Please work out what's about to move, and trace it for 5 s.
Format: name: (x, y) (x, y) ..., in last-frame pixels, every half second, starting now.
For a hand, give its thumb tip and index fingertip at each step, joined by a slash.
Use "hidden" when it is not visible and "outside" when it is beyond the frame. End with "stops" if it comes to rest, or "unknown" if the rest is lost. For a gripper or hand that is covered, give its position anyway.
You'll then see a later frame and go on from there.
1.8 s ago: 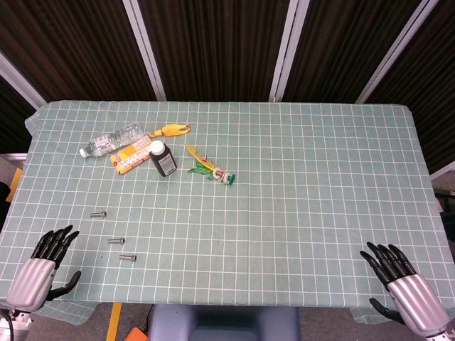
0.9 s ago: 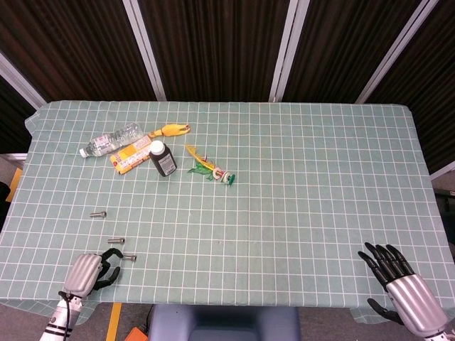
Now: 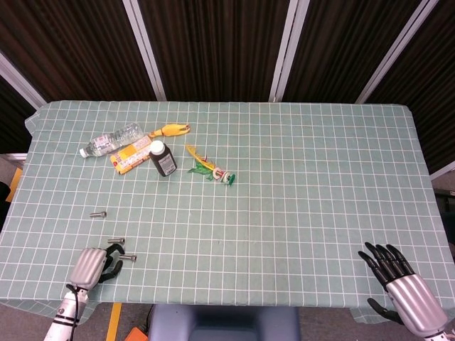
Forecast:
left robot hand: (121, 261)/(124, 253) (119, 259)/(122, 254) (122, 259)/(124, 253) (125, 259)/(127, 253) (124, 256)/(128, 248) (114, 251)/(118, 240) (107, 247)/(110, 238) (108, 244)/(110, 237) (108, 243)/(109, 238) stops

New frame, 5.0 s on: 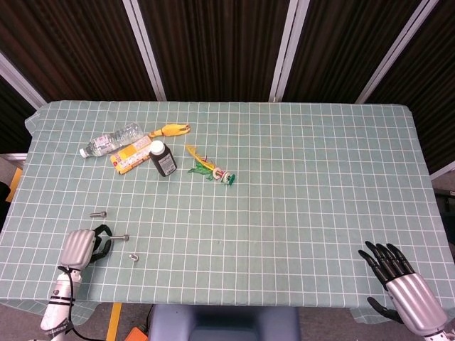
left robot hand: (109, 240)/(111, 235) (112, 238)/(112, 234) (114, 237)/(115, 232) (97, 228)/(99, 217) (91, 221)/(92, 211) (93, 218)/(94, 212) (93, 217)/(93, 211) (94, 216)/(95, 211) (99, 220)/(100, 214) (96, 221)/(97, 215) (96, 221)/(96, 215)

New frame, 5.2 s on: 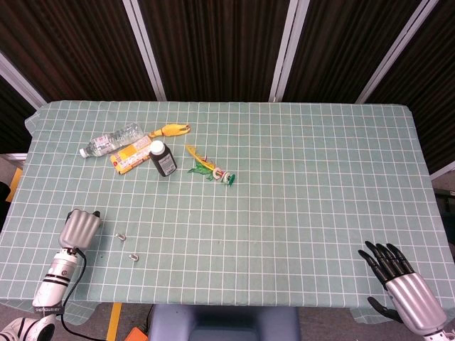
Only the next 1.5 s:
left robot hand: (97, 221)/(97, 216) (99, 221)/(100, 217) (99, 222)/(104, 213) (95, 226)/(103, 207)

